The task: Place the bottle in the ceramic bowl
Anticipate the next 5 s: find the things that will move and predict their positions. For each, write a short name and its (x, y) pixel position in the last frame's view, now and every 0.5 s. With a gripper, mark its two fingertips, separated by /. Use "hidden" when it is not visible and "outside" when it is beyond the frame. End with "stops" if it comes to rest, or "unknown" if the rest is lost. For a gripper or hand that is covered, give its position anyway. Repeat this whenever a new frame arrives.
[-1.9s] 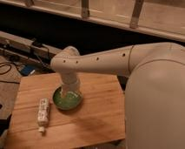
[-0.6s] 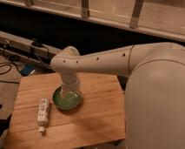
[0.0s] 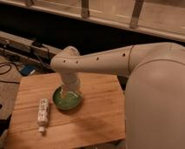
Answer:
robot's right gripper: (64, 98)/(82, 96) (64, 96)/(82, 94) (47, 98)/(66, 93) (40, 101)/(59, 96) (39, 106)/(57, 101) (33, 118)/(52, 113) (25, 121)/(44, 115) (28, 119)/(47, 114) (36, 115)/(54, 112) (34, 118)/(52, 114) (33, 121)/(51, 117)

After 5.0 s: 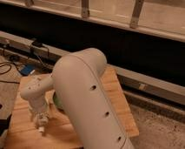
white plastic bottle: (43, 115) (42, 114) (41, 113) (46, 105) (55, 94) (64, 84) (66, 87) (62, 100) (63, 99) (64, 96) (64, 95)
robot's right gripper: (33, 121)/(51, 117) (37, 121)/(46, 119) (39, 119)/(41, 119) (37, 112)/(40, 111) (49, 94)/(51, 94) (63, 85)/(65, 85) (68, 90)/(70, 90) (61, 106)/(63, 106) (62, 107)/(64, 107) (64, 101)/(66, 101) (59, 102)/(70, 101)

